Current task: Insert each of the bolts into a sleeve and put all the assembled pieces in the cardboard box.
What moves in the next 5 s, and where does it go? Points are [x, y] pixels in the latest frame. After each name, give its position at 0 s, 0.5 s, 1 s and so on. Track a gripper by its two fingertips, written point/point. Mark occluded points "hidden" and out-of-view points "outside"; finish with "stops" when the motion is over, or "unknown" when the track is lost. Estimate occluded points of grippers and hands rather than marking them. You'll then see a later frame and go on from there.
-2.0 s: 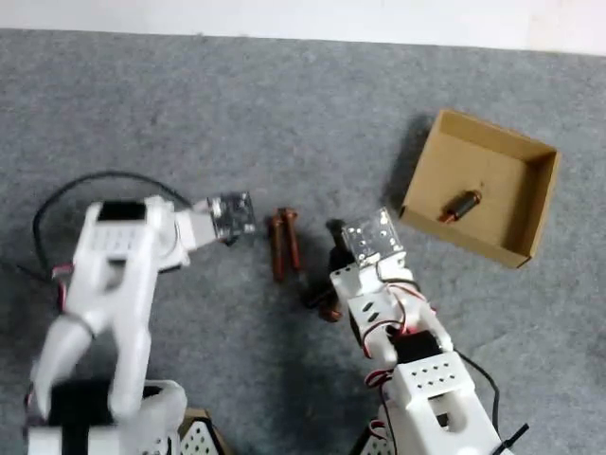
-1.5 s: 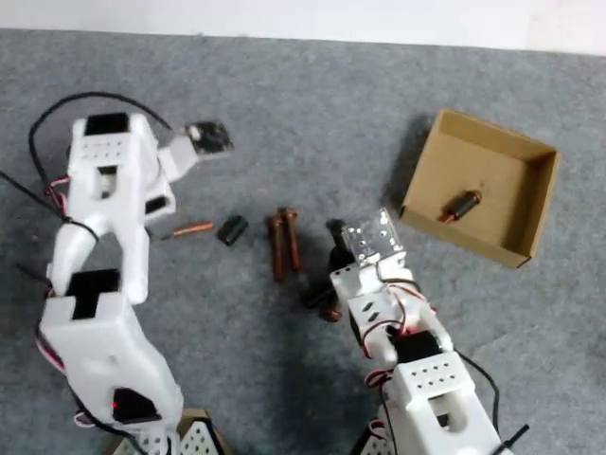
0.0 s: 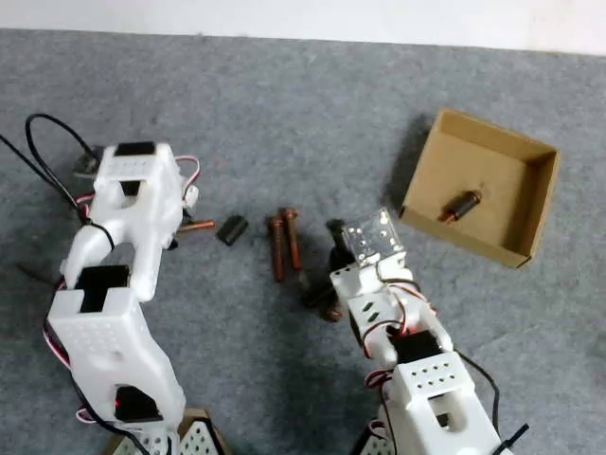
copper bolt: [182, 227] [181, 226] [182, 224] [185, 221] [195, 218] [231, 213] [250, 221] stops
black sleeve: [341, 254] [341, 254] [341, 254] [341, 254] [337, 254] [319, 252] [305, 262] [300, 261] [295, 253] [294, 251] [289, 254]
left gripper: [177, 215]/[173, 246] [175, 218]/[174, 241] [175, 218]/[176, 234] [181, 213]/[176, 226] [192, 208]/[184, 218] [232, 200]/[221, 209] [251, 206]/[240, 215] stops
right gripper: [331, 257]/[348, 248] [331, 257]/[348, 248] [331, 257]/[348, 248] [331, 257]/[348, 248] [328, 256]/[345, 248] [310, 254]/[326, 243] [295, 266]/[311, 255] [290, 265]/[306, 252] [285, 257]/[300, 243] [283, 255]/[298, 240] [279, 258]/[293, 242]

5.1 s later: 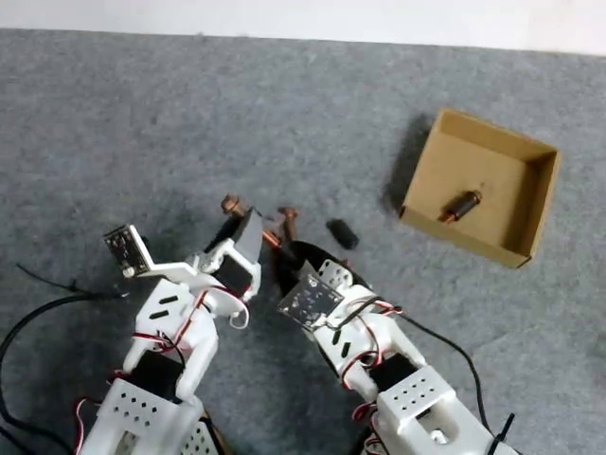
copper bolt: [253, 223] [252, 224] [273, 238] [283, 242] [322, 234] [417, 216] [442, 207] [450, 200] stops
black sleeve: [288, 255] [288, 255] [292, 253] [294, 249] [321, 233] [416, 214] [445, 203] [458, 194] stops
left gripper: [253, 208]/[240, 217] [252, 208]/[239, 217] [276, 225]/[262, 231] [280, 222]/[263, 232] [267, 196]/[236, 218] [217, 193]/[203, 207] [201, 194]/[190, 201] [194, 197]/[183, 197] [192, 197]/[182, 195] stops
right gripper: [277, 259]/[292, 243] [277, 259]/[292, 243] [284, 257]/[299, 238] [288, 253]/[304, 235] [310, 238]/[327, 223] [404, 215]/[426, 208] [433, 201]/[456, 202] [446, 189]/[469, 199] [377, 208]/[404, 206] [340, 224]/[366, 215] [337, 232]/[360, 222]

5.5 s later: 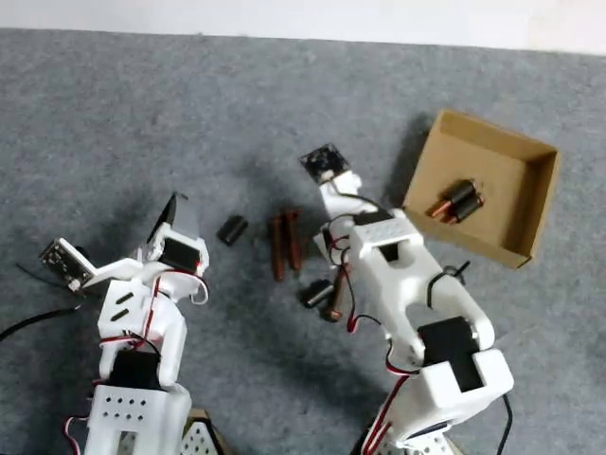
copper bolt: [292, 238] [292, 238] [292, 238] [292, 238] [292, 238] [288, 238] [287, 237] [277, 237] stops
left gripper: [186, 196]/[175, 193] [223, 195]/[210, 197] [260, 194]/[244, 201] [277, 210]/[256, 217] [289, 230]/[262, 235] [292, 229]/[262, 234] [294, 227]/[265, 233] [284, 231]/[258, 237] [279, 231]/[254, 237] [272, 231]/[249, 237] [271, 231]/[250, 237]

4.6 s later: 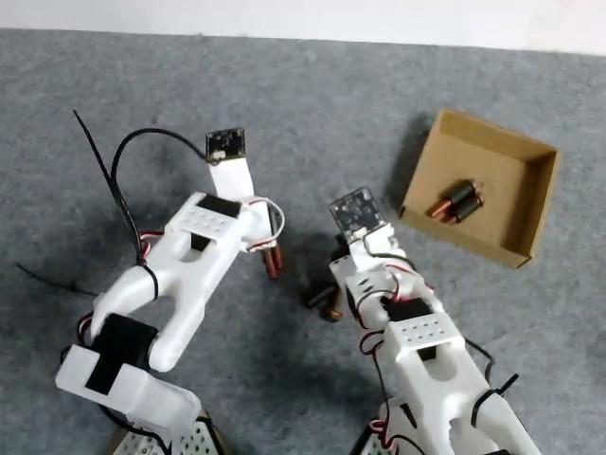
copper bolt: [266, 247] [266, 247] [262, 247] [259, 248] [256, 248] [251, 234] [243, 217] [249, 218] [265, 231] [288, 255] [316, 261]
black sleeve: [345, 245] [345, 245] [345, 245] [346, 247] [347, 250] [321, 257] [293, 269] [288, 274] [294, 272] [303, 271] [316, 260]
left gripper: [271, 231]/[248, 237] [271, 231]/[251, 237] [265, 233]/[254, 237] [262, 233]/[250, 237] [259, 233]/[247, 236] [255, 216]/[241, 221] [245, 200]/[232, 207] [251, 202]/[238, 210] [269, 218]/[255, 224] [291, 239]/[276, 245] [289, 219]/[251, 229]
right gripper: [334, 247]/[352, 237] [334, 247]/[352, 237] [334, 247]/[352, 237] [336, 250]/[354, 240] [337, 253]/[356, 243] [310, 262]/[326, 248] [282, 274]/[297, 258] [278, 278]/[293, 263] [283, 276]/[298, 261] [291, 274]/[307, 258] [303, 266]/[321, 247]

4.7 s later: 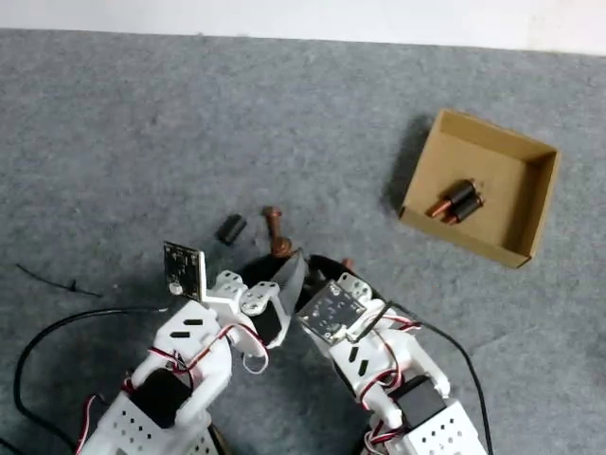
copper bolt: [299, 266] [328, 258] [428, 237] [465, 230] [487, 226] [508, 223] [505, 222] [496, 222] stops
black sleeve: [307, 271] [323, 253] [427, 233] hidden hidden hidden hidden [496, 215] stops
left gripper: [300, 249]/[285, 256] [281, 199]/[228, 210] [209, 194]/[193, 195] [195, 193]/[187, 192] stops
right gripper: [295, 273]/[312, 257] [309, 261]/[328, 240] [414, 231]/[436, 226] [453, 221]/[476, 222] [476, 216]/[499, 219] [498, 211]/[521, 217] [496, 210]/[518, 216] [487, 210]/[509, 215] [483, 209]/[511, 215] [480, 206]/[511, 213] [433, 228]/[462, 228]

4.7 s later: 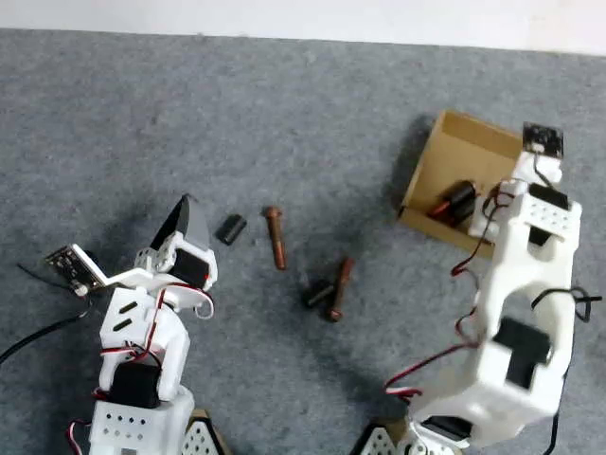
black sleeve: [317, 294] hidden hidden hidden hidden hidden hidden hidden hidden hidden [296, 302]
right gripper: [479, 206]/[509, 212] [402, 243]/[430, 239] [325, 280]/[350, 266] [308, 293]/[333, 275] [306, 299]/[331, 280] [305, 305]/[329, 283] [310, 306]/[328, 279] [318, 307]/[327, 276] [313, 310]/[320, 281] [307, 311]/[313, 283] [301, 313]/[306, 286]

